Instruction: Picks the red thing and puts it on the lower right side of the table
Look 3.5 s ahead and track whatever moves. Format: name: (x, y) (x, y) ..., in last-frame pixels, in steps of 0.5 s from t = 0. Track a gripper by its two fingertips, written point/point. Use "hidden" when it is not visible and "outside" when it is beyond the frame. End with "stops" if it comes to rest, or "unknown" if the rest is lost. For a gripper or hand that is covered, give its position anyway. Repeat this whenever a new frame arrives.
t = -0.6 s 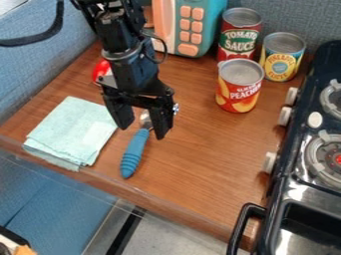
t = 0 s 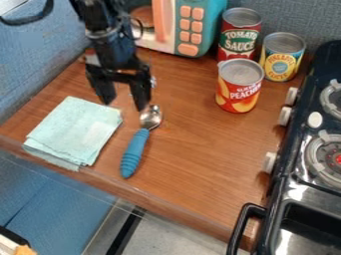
red and white toy sushi: hidden hidden hidden (112, 71) (122, 56) (158, 102) (182, 161) (197, 174)
black robot gripper: (108, 103)/(141, 110) (105, 91)/(136, 99) (103, 80)/(131, 88) (103, 69)/(129, 78) (113, 60)/(135, 67) (146, 107)/(173, 113) (170, 166)/(200, 172) (181, 177)/(215, 184)

